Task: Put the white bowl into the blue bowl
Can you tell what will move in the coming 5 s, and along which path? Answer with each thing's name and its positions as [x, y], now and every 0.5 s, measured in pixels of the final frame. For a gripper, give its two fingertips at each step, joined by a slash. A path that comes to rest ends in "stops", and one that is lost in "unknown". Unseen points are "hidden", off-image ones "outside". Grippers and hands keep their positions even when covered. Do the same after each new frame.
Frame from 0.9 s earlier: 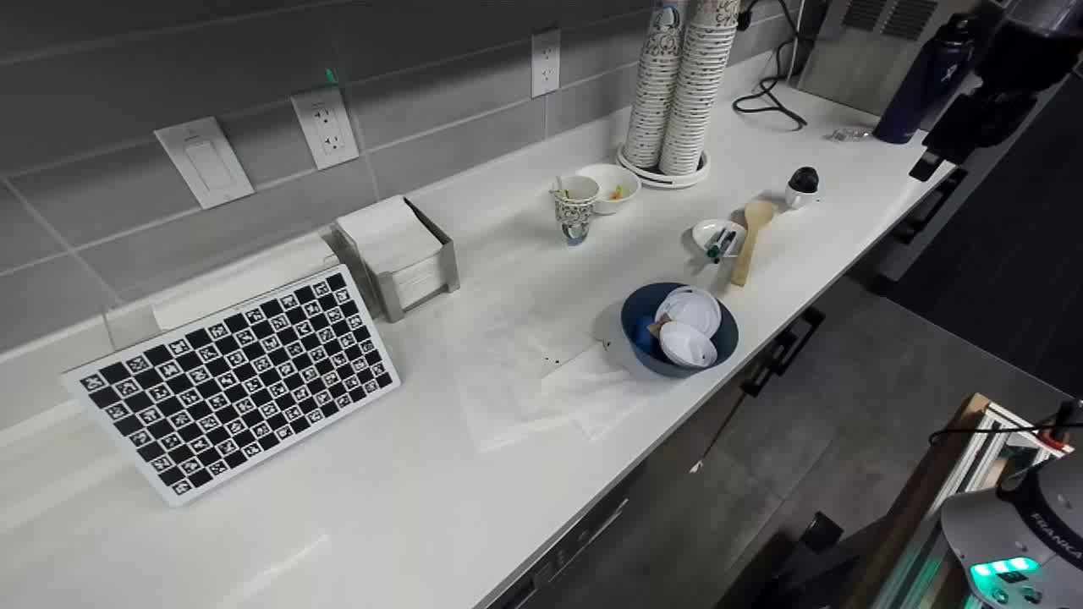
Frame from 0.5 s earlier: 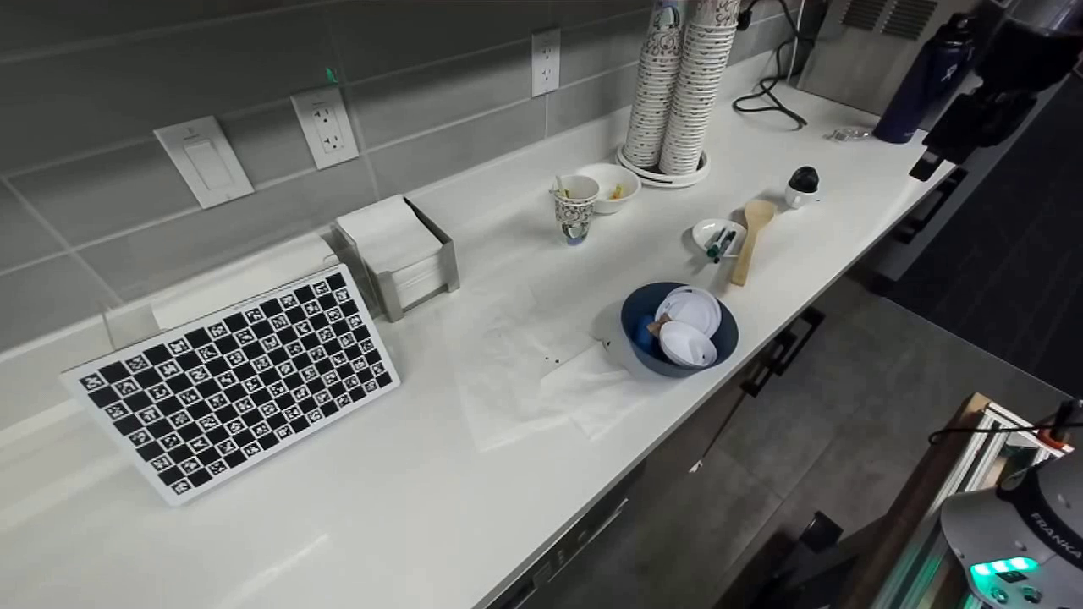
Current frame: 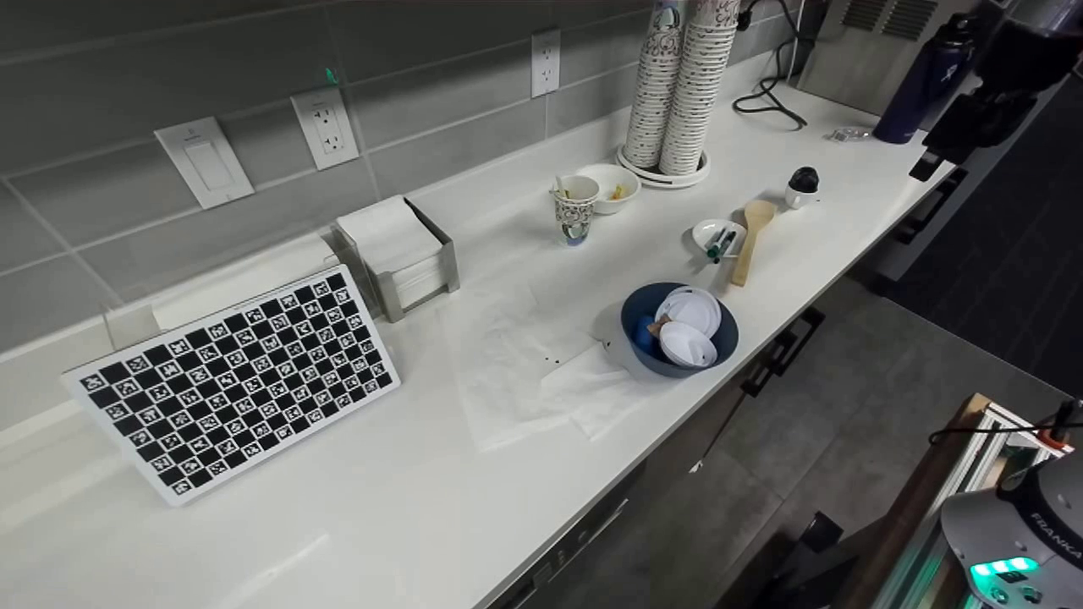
white bowl: [606, 188] [606, 188] [606, 188] [606, 188] [606, 188] [606, 188] [604, 187] [599, 186] [618, 187] [656, 196] [668, 201]
gripper: [952, 161]/[919, 177] [855, 153]/[814, 154] [747, 163]/[706, 164] [721, 165]/[680, 168] [685, 194]/[645, 189] [662, 196]/[624, 184] [640, 202]/[617, 194] [631, 195]/[628, 194] [644, 189]/[641, 188] [692, 195]/[690, 195] [703, 182]/[701, 182]

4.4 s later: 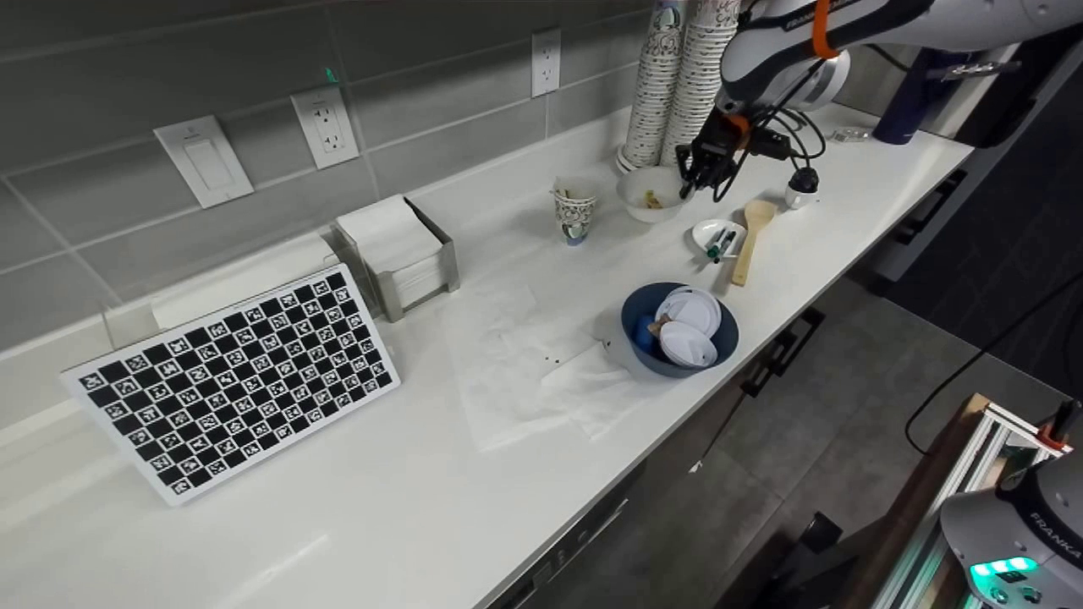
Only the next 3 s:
white bowl: [653, 195] [666, 200] [679, 206] [692, 224] [703, 252] [702, 269] [697, 291]
gripper: [687, 198]/[684, 197] [703, 183]/[701, 182] [699, 181]/[697, 180] [716, 222]/[715, 222] [722, 243]/[720, 243] [724, 262]/[722, 263] [715, 282]/[713, 283]

